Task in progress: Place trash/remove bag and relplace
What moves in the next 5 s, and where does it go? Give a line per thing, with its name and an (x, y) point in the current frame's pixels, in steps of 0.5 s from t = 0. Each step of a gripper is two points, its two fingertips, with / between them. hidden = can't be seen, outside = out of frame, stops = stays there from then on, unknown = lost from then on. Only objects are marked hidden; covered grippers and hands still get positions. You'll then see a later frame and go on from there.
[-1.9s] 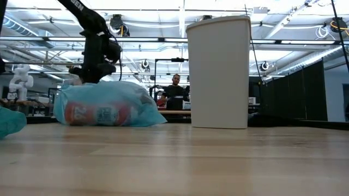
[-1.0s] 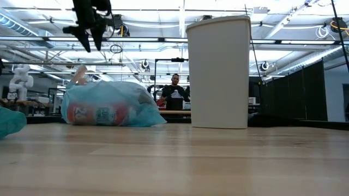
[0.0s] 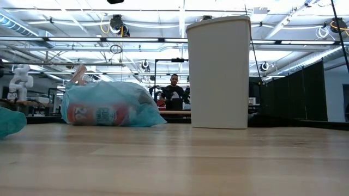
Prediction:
empty teal trash bag: (7, 122) (7, 122) (7, 122) (7, 122) (7, 122) (7, 122) (8, 122) (15, 123) (48, 52) (142, 54) (105, 56)
robot's right gripper: outside outside outside outside outside outside outside outside outside outside outside/(227, 13)

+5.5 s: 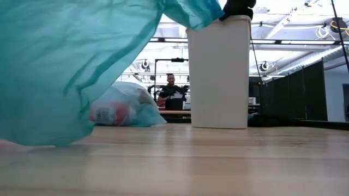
filled light blue trash bag: (109, 103) (108, 103) (106, 103) (102, 103) (101, 103) (101, 103) (101, 103) (101, 103) (96, 103) (92, 103) (91, 103)
white trash bin: (219, 72) (198, 66) (176, 62) (171, 62) (175, 63) (176, 63) (176, 63) (177, 63) (170, 63) (165, 62) (165, 60)
empty teal trash bag: (68, 57) (46, 51) (17, 23) (4, 5) (4, 5) (22, 16) (44, 33) (59, 46) (58, 47) (44, 46) (29, 39)
robot's right gripper: (220, 24)/(222, 33) (191, 7)/(191, 8) (162, 16)/(162, 16) outside/(160, 6) outside (192, 20)/(197, 26) (198, 32)/(200, 38) (197, 45)/(200, 50) (198, 48)/(198, 48) (203, 34)/(203, 34) (207, 26)/(209, 27)

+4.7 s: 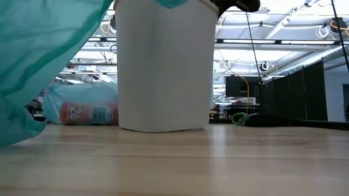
empty teal trash bag: (37, 46) (23, 34) (23, 33) (33, 34) (49, 20) (65, 6) hidden hidden hidden hidden hidden
robot's right gripper: (209, 28)/(209, 28) (202, 24)/(209, 28) outside outside outside outside outside outside outside outside outside

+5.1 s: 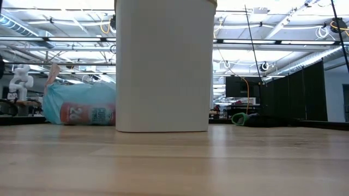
empty teal trash bag: hidden hidden hidden (200, 7) (197, 7) (195, 9) (199, 16) (199, 17) (198, 18) (198, 19) (196, 19)

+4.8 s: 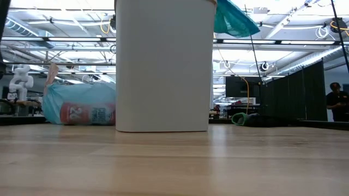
empty teal trash bag: (197, 21) (192, 15) (192, 16) (191, 16) (184, 13) (179, 12) (175, 12) (171, 12) (170, 14) (168, 15) (171, 16)
robot's left gripper: outside outside outside outside outside outside outside outside outside (119, 19)/(119, 19) (117, 22)/(117, 22)

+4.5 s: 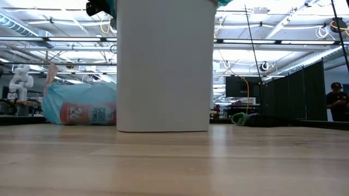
white trash bin: (165, 59) (169, 58) (173, 57) (175, 59) (173, 60) stops
empty teal trash bag: (168, 15) (171, 16) (174, 17) (178, 20) (177, 23) (177, 24) (177, 24) (176, 24) (175, 24) stops
robot's left gripper: (119, 19)/(119, 19) (117, 22)/(117, 22) (132, 31)/(132, 31) (141, 27)/(141, 27) (138, 33)/(138, 33) (138, 34)/(138, 34) (138, 35)/(138, 35) (139, 34)/(139, 34) (138, 34)/(138, 34) (138, 35)/(138, 35) (135, 37)/(135, 37)
robot's right gripper: outside outside outside outside outside outside outside outside/(195, 4) (190, 13)/(190, 14) (185, 31)/(185, 31) (187, 45)/(187, 45)

